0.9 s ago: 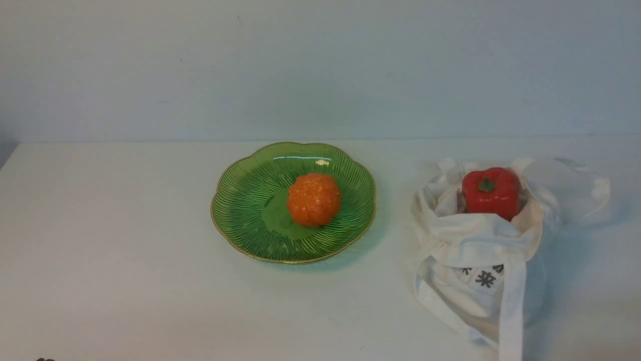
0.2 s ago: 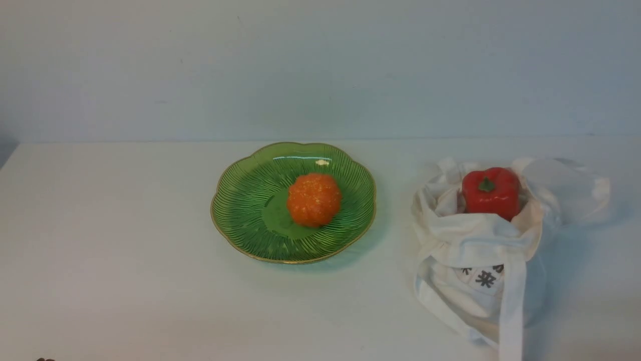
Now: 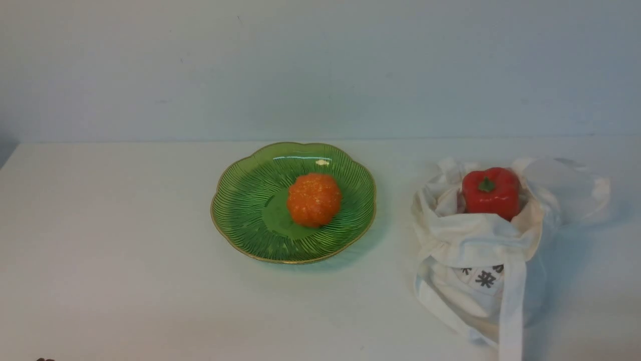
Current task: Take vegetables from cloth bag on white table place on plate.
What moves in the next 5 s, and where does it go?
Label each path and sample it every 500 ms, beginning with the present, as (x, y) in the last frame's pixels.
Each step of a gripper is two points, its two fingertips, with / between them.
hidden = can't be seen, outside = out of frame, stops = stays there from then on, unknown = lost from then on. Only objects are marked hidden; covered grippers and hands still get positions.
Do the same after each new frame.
red bell pepper: (491, 197) (491, 197) (491, 197) (491, 197) (491, 197) (492, 196) (499, 195) (472, 115) (337, 181) (281, 217) (271, 206)
robot's right gripper: outside outside outside (578, 132)/(578, 132) (486, 172)/(495, 170) (472, 181)/(494, 174) (495, 186)/(498, 185) (505, 84)/(509, 83) (328, 155)/(330, 153) (279, 202)/(298, 189) (351, 2)/outside

